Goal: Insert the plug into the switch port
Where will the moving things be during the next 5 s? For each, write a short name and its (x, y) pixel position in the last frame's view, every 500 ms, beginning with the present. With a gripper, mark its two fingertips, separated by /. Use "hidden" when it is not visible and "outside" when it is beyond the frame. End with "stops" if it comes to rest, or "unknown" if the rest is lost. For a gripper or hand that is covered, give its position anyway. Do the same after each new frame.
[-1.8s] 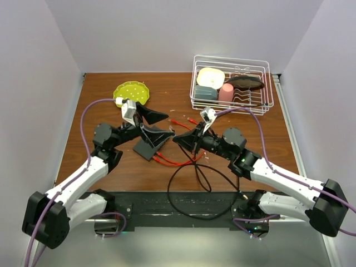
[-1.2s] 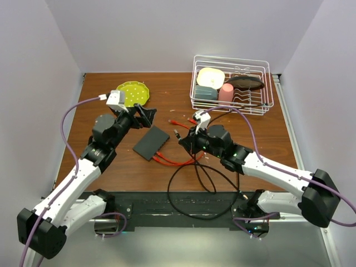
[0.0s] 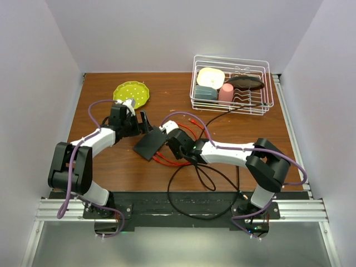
robot's left gripper: (137, 131)/(152, 129) (140, 131)/(154, 129) (144, 134)/(154, 133) (144, 135)/(154, 133) (144, 135)/(154, 134) (144, 135)/(154, 134) (145, 135)/(154, 134) (146, 134)/(154, 134) stops
robot's right gripper: (176, 150)/(176, 150) (172, 154)/(172, 154) (172, 155)/(172, 155) (169, 156)/(169, 156) (167, 155)/(167, 155) (167, 153)/(167, 153) stops

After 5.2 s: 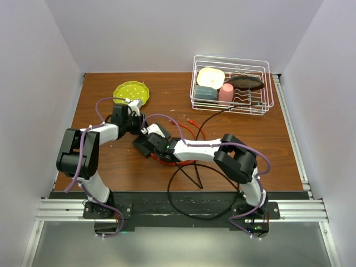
robot's left gripper: (148, 132)/(153, 132) (150, 132)/(154, 132) (149, 131)/(153, 131) (144, 131)/(149, 131) (136, 135)/(147, 134) (129, 125)/(146, 123) (137, 112)/(151, 114) (138, 111)/(152, 113) (137, 114)/(151, 115) (137, 115)/(151, 117) (138, 117)/(153, 120)
robot's right gripper: (166, 150)/(166, 150) (166, 149)/(166, 149) (166, 150)/(166, 150) (161, 151)/(165, 149) (155, 153)/(165, 147) (156, 149)/(173, 140) (171, 147)/(189, 139) (184, 143)/(204, 137) (202, 143)/(222, 144) (225, 151)/(242, 157) (231, 156)/(244, 164)

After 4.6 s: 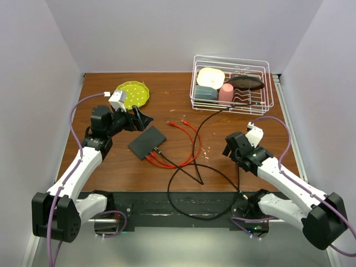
black network cable: (206, 191) (206, 191) (204, 189) (204, 183) (227, 168) (251, 155) (233, 156) (217, 173) (213, 175) (210, 177) (203, 184)
robot's left gripper: (138, 116)/(152, 118) (138, 118)/(153, 120) (137, 119)/(152, 121) (136, 120)/(151, 122) (136, 120)/(151, 122) (138, 121)/(152, 122) (143, 117)/(156, 119) (152, 113)/(160, 118) (173, 119)/(178, 125) (172, 117)/(177, 125) (173, 120)/(175, 133)
robot's right gripper: (229, 151)/(244, 158) (231, 157)/(244, 165) (233, 163)/(234, 163) (231, 153)/(232, 154) (282, 103)/(283, 104) (317, 84)/(317, 84) (233, 99)/(233, 99) (203, 126)/(203, 126) (189, 130)/(189, 129) (182, 137)/(182, 137) (180, 146)/(180, 146)

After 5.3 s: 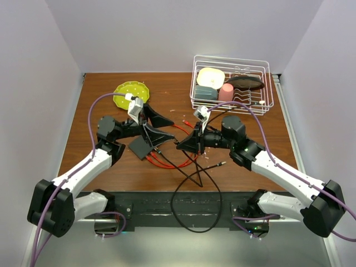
black network cable: (197, 188) (197, 187) (197, 185) (204, 176) (206, 174) (206, 174) (206, 174) (205, 174) (205, 174) (205, 175) (204, 182)
robot's left gripper: (174, 123)/(175, 135) (180, 136)/(180, 139) (183, 130)/(183, 130) (177, 113)/(178, 113) (173, 112)/(173, 112) (173, 112)/(173, 112) (172, 112)/(173, 112) (172, 113)/(173, 113) (172, 112)/(172, 112) (168, 111)/(174, 111) (152, 104)/(166, 104)
robot's right gripper: (177, 146)/(177, 146) (176, 145)/(176, 145) (176, 142)/(180, 135) (176, 125)/(190, 116) (171, 133)/(182, 126) (171, 126)/(181, 121) (174, 121)/(181, 118) (173, 123)/(175, 122) (173, 122)/(174, 121) (177, 126)/(178, 125) (181, 136)/(181, 136)

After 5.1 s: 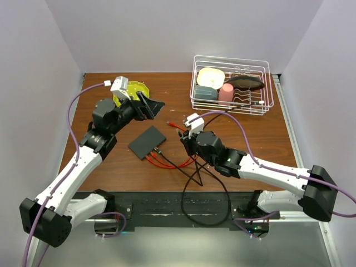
black network cable: (204, 183) (205, 188) (205, 191) (205, 191) (205, 194) (201, 191) (200, 192) (199, 192) (196, 192) (192, 192) (190, 192)
robot's left gripper: (149, 103)/(163, 103) (150, 106)/(164, 106) (154, 109)/(168, 111) (161, 116)/(172, 118) (155, 117)/(167, 119) (143, 125)/(156, 124) (140, 131)/(151, 130) (142, 132)/(151, 131) stops
robot's right gripper: (181, 139)/(182, 139) (179, 145)/(180, 145) (179, 149)/(179, 149) (178, 148)/(178, 147) (176, 154)/(177, 153) (170, 150)/(170, 150) (171, 153)/(171, 153) (170, 155)/(170, 155) (168, 155)/(168, 155) (167, 154)/(167, 153) (167, 152)/(167, 151)

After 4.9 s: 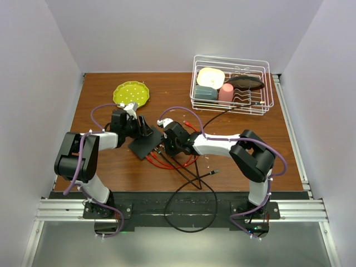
black network cable: (190, 192) (190, 192) (190, 192) (189, 192) (187, 190) (186, 190) (186, 190) (184, 187) (184, 187) (187, 190) (192, 194)
robot's left gripper: (144, 131)/(152, 131) (144, 131)/(152, 131) (144, 131)/(152, 131) (144, 131)/(152, 131) (144, 131)/(151, 131) (143, 131)/(150, 130) (143, 131)/(150, 130) (143, 131)/(152, 130) (146, 129)/(155, 129) (148, 130)/(156, 131) (152, 130)/(158, 132)

